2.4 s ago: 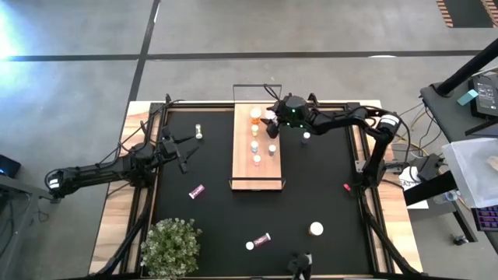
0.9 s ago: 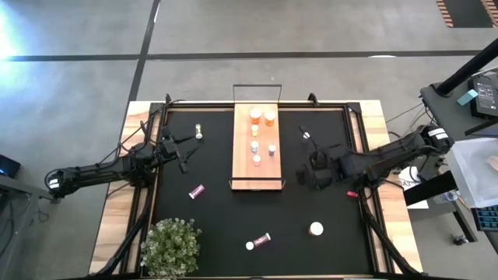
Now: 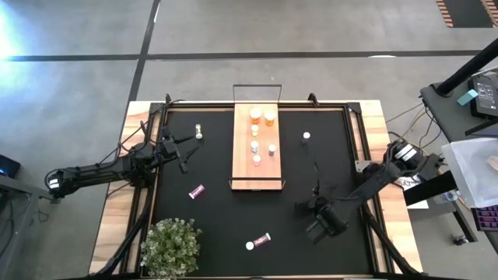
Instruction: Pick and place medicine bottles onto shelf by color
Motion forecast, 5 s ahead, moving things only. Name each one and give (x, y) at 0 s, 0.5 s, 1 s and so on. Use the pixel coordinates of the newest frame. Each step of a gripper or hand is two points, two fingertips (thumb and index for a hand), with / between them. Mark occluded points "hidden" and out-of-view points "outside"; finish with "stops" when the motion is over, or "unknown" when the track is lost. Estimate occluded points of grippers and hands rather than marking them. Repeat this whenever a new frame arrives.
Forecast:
right gripper: (312, 209)/(310, 226) (312, 220)/(309, 237) (315, 222)/(311, 238) (315, 223)/(312, 237) (315, 224)/(312, 236) (315, 224)/(312, 236) (315, 224)/(312, 236) (315, 216)/(312, 228) (316, 197)/(313, 209) (316, 178)/(314, 190) (307, 149)/(308, 160)

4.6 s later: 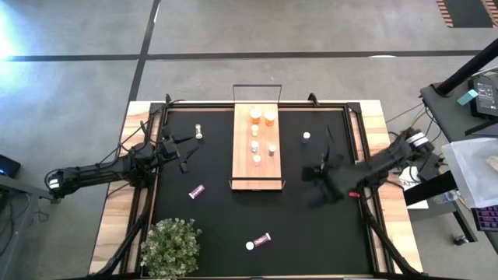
right gripper: (316, 174)/(314, 186) (305, 142)/(306, 154) (282, 117)/(285, 125) (263, 104)/(267, 111) (255, 102)/(259, 109) (248, 103)/(252, 110) (244, 105)/(249, 112) (242, 108)/(247, 115) (240, 112)/(246, 119) stops
gloved human hand: outside outside outside (296, 274)/(305, 266) (284, 271)/(293, 263) (270, 268)/(279, 259) (263, 266)/(271, 257) (261, 265)/(268, 256) (259, 264)/(265, 255) stops

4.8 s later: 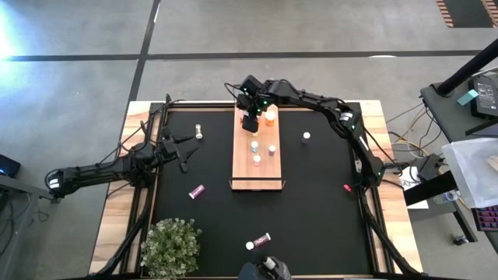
right gripper: (240, 114)/(247, 121) (240, 114)/(247, 121) (240, 113)/(247, 121) (240, 113)/(247, 121) (239, 112)/(248, 122) (238, 111)/(249, 122) (238, 111)/(249, 122) (238, 111)/(249, 122) (238, 110)/(249, 122) (249, 107)/(259, 118) (259, 103)/(270, 114)
gloved human hand: (258, 266)/(264, 257) (257, 268)/(261, 258) (256, 267)/(258, 255) (255, 265)/(258, 252) (255, 261)/(258, 248) (255, 257)/(258, 243) (254, 257)/(258, 242) (254, 256)/(258, 241) (256, 254)/(260, 240) (276, 262)/(283, 251) (296, 270)/(307, 261)

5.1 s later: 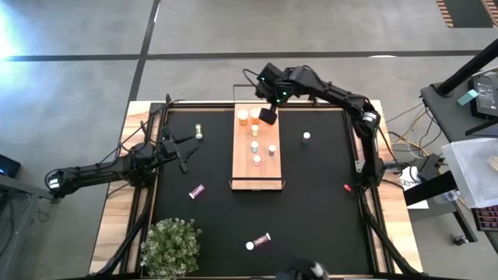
right gripper: (261, 102)/(272, 114) (285, 129)/(292, 142) (308, 156)/(312, 170) (307, 197)/(307, 212) (292, 227)/(292, 243) (276, 237)/(275, 254) (263, 240)/(263, 257) (256, 240)/(257, 256) (251, 239)/(253, 255) stops

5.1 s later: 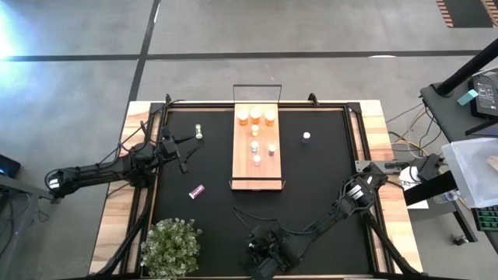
right gripper: (249, 240)/(251, 251) (249, 242)/(251, 250) (256, 241)/(257, 248) (262, 239)/(264, 247) (269, 238)/(271, 246) (295, 201)/(297, 208) (309, 166)/(310, 173) (298, 141)/(301, 147) (282, 128)/(285, 134) (272, 125)/(275, 131) (270, 128)/(273, 134)

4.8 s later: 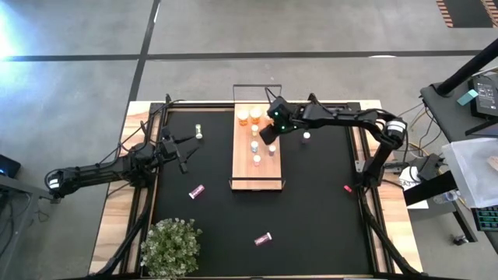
right gripper: (270, 127)/(273, 133) (269, 130)/(272, 135) (268, 130)/(272, 135) (267, 128)/(273, 137) (271, 126)/(277, 136) (283, 127)/(288, 139) (295, 129)/(301, 142) (303, 129)/(308, 142) stops

